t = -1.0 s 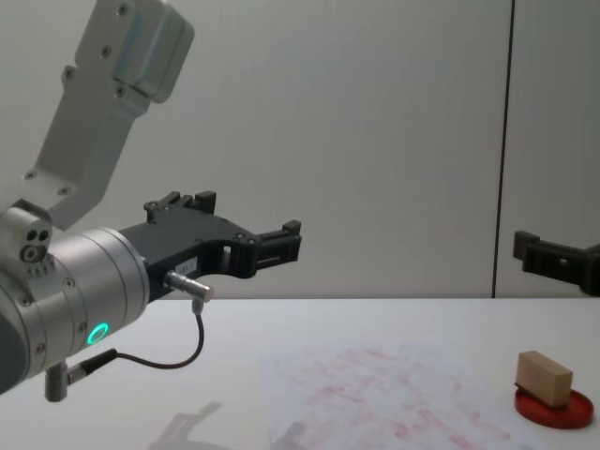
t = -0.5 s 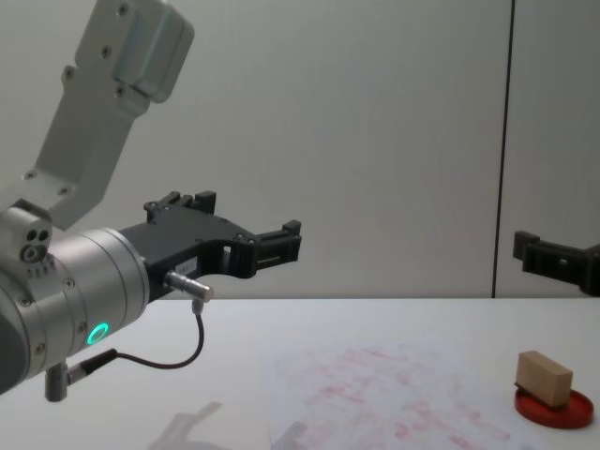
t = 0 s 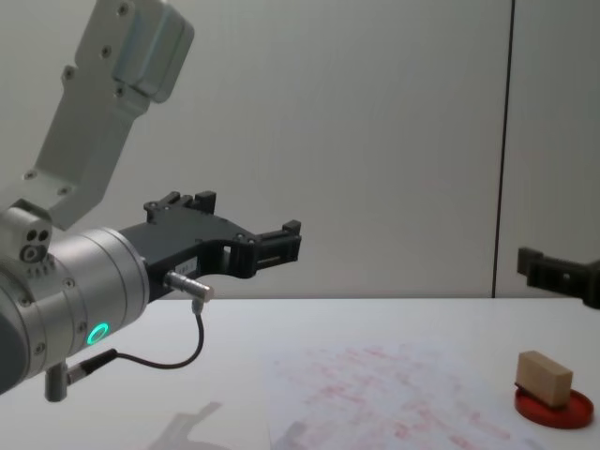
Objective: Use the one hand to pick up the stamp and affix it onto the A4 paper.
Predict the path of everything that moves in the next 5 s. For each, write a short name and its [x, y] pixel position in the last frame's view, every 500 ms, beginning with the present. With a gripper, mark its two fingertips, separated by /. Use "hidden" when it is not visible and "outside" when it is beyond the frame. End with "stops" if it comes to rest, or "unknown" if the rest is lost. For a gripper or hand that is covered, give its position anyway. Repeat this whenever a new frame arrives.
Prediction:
wooden block stamp: [544, 379] [544, 379] [544, 379] [544, 378] [544, 377] [527, 372] [499, 363] [470, 354] [453, 383] [451, 420] [453, 426]
right gripper: [524, 260]/[598, 248] [525, 307]/[598, 291] [526, 353]/[597, 333] [528, 376]/[587, 358] [538, 374]/[570, 363] [525, 368]/[546, 360] [497, 360]/[518, 351] [470, 352]/[490, 342] [453, 380]/[473, 369] [451, 419]/[471, 405] [453, 428]/[472, 414]

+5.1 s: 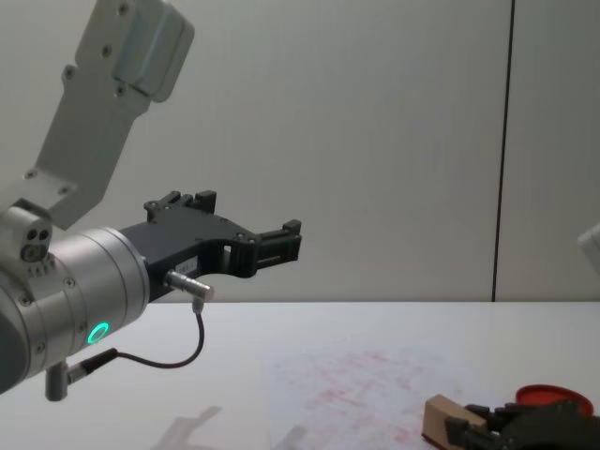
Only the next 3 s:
wooden block stamp: [454, 427] [489, 388] [525, 348] [556, 339] [569, 369] [569, 383] [570, 384]
right gripper: [453, 429]/[472, 415] [489, 388]/[510, 376] [524, 347]/[547, 337] [554, 337]/[577, 328] [566, 368]/[589, 359] [560, 388]/[592, 374] [553, 399]/[598, 378]

